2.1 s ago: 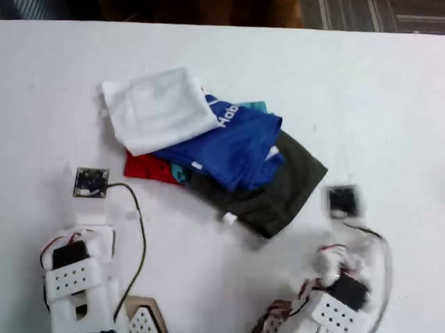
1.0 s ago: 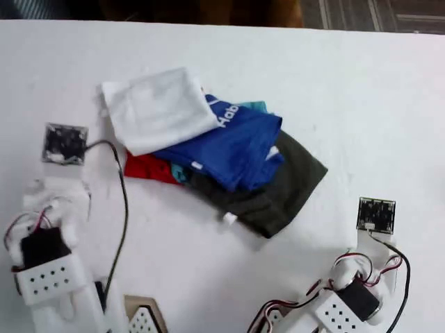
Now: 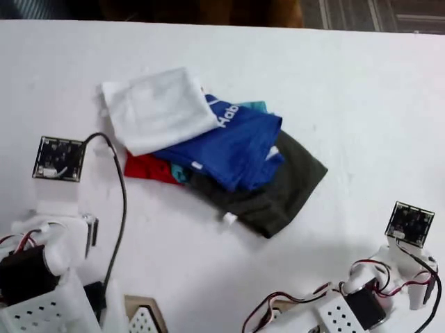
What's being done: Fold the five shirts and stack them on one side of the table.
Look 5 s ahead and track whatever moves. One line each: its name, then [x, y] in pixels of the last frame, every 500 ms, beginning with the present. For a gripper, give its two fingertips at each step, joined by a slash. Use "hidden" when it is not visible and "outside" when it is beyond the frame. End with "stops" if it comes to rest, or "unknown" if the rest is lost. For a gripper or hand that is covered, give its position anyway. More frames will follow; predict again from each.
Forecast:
white shirt: [159, 111] [159, 111] [159, 111] [159, 111] [159, 112] [157, 113] [129, 105] [73, 101] stops
royal blue shirt: [218, 142] [218, 142] [218, 142] [218, 142] [220, 143] [218, 144] [171, 144] [32, 176] [23, 187] [19, 190] [19, 190]
left gripper: [81, 221]/[91, 221] [82, 220]/[92, 220] [104, 191]/[115, 195] [134, 150]/[146, 160] [161, 137]/[171, 146] [176, 146]/[183, 149] [138, 144]/[145, 147] outside outside [30, 106]/[52, 101] [94, 114]/[108, 116]
right gripper: [384, 259]/[432, 265] [333, 242]/[386, 221] [316, 202]/[355, 182] [311, 153]/[329, 143] [307, 131]/[316, 127] [306, 133]/[315, 129] [306, 133]/[315, 129] [306, 133]/[315, 129] [306, 133]/[315, 129] [312, 133]/[321, 129] [333, 133]/[342, 129]

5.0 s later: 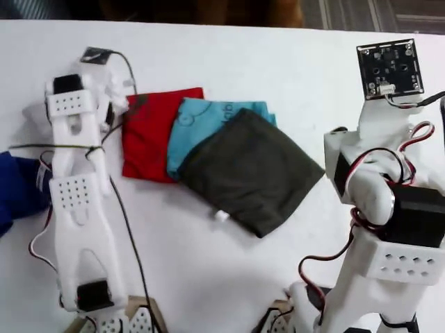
white shirt: [75, 102] [61, 101] [17, 136] [1, 149] stops
red shirt: [164, 135] [164, 135] [164, 135] [164, 135] [164, 135] [164, 135] [151, 134] [139, 135] [133, 136] stops
turquoise shirt: [220, 139] [220, 139] [220, 139] [220, 139] [221, 139] [222, 139] [212, 139] [207, 139] stops
left gripper: [99, 114]/[111, 117] [29, 103]/[39, 101] outside outside outside [159, 137]/[174, 143] [114, 128]/[124, 130] outside outside [91, 135]/[116, 135] [114, 135]/[123, 135]
right gripper: [334, 133]/[343, 129] [335, 133]/[344, 129] [332, 140]/[341, 137] [331, 144]/[340, 142] [332, 144]/[341, 142] [332, 144]/[341, 142] [332, 142]/[341, 140] [329, 145]/[338, 142] [332, 148]/[341, 146] [338, 150]/[347, 148] [339, 149]/[348, 147]

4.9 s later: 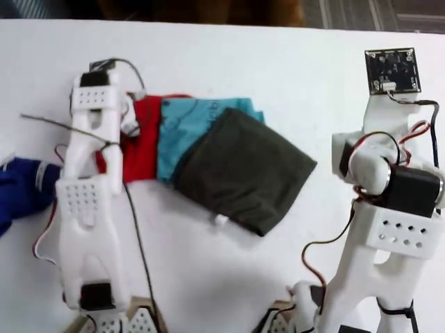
red shirt: [138, 137] [115, 136] hidden hidden hidden hidden hidden hidden hidden hidden hidden
dark olive shirt: [244, 171] [244, 171] [244, 171] [244, 171] [244, 171] [244, 171] [244, 171] [242, 170] [229, 168] [207, 165] [185, 162]
left gripper: [125, 135]/[133, 135] [72, 133]/[80, 132] outside outside outside [38, 121]/[68, 114] [131, 138]/[161, 145] [161, 142]/[181, 149] [167, 138]/[175, 141] outside outside
right gripper: [339, 149]/[348, 147] [339, 148]/[348, 146] [340, 146]/[349, 144] [341, 145]/[350, 143] [330, 156]/[339, 153] [290, 181]/[300, 177] [285, 185]/[294, 181] [285, 184]/[295, 180] [285, 182]/[295, 178] stops

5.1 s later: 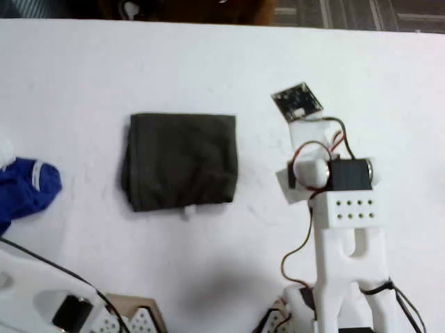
dark olive shirt: [181, 161] [181, 161] [181, 161] [181, 161] [196, 160] [226, 165] [232, 173] [227, 171] [225, 172] [222, 172] [197, 101]
left gripper: outside outside outside [117, 189]/[127, 195] [113, 186]/[122, 190] [107, 183]/[115, 186] [108, 185]/[115, 187] [108, 185]/[115, 187] [102, 186]/[109, 189] [91, 189]/[99, 191] [91, 190]/[99, 192]
right gripper: [286, 180]/[296, 176] [268, 177]/[282, 171] [227, 177]/[249, 164] [208, 178]/[227, 165] [216, 158]/[226, 153] [234, 127]/[243, 121] [252, 116]/[270, 110] [226, 151]/[249, 141] [199, 160]/[215, 150] [185, 139]/[193, 135] [227, 60]/[235, 54]

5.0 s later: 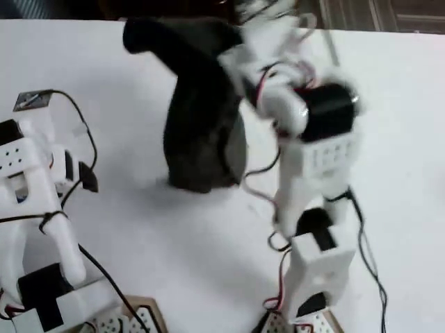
dark olive shirt: [197, 101] [222, 105] [214, 158] [179, 185] stops
left gripper: [91, 190]/[99, 192] [92, 192]/[99, 194] [80, 197]/[87, 198] [80, 197]/[87, 198] [79, 195]/[86, 196] stops
right gripper: [227, 60]/[235, 54] [241, 53]/[250, 47] [206, 99]/[216, 92] [140, 144]/[150, 137] [180, 136]/[203, 119] [230, 172]/[253, 161] [217, 205]/[234, 194] [219, 198]/[232, 190] [221, 191]/[229, 187] [222, 183]/[231, 179] [224, 175]/[232, 171]

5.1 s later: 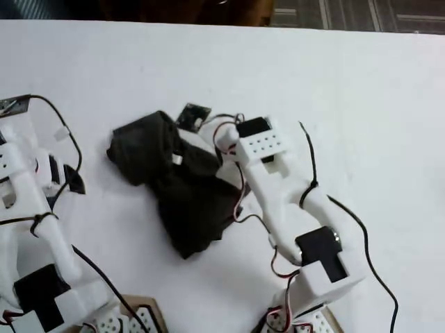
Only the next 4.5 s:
left gripper: [78, 193]/[85, 194] [77, 191]/[84, 192] [76, 189]/[83, 190] [79, 193]/[86, 194] [79, 192]/[86, 194] [79, 192]/[86, 194] [79, 192]/[86, 194] [80, 176]/[88, 176] [117, 160]/[134, 167] [119, 143]/[133, 149]
right gripper: [224, 173]/[232, 169] [227, 182]/[242, 174] [229, 191]/[252, 179] [218, 193]/[239, 182] [214, 198]/[228, 190] [218, 186]/[229, 179] [221, 173]/[230, 169] [225, 151]/[233, 147] [224, 147]/[233, 143] [224, 147]/[233, 143]

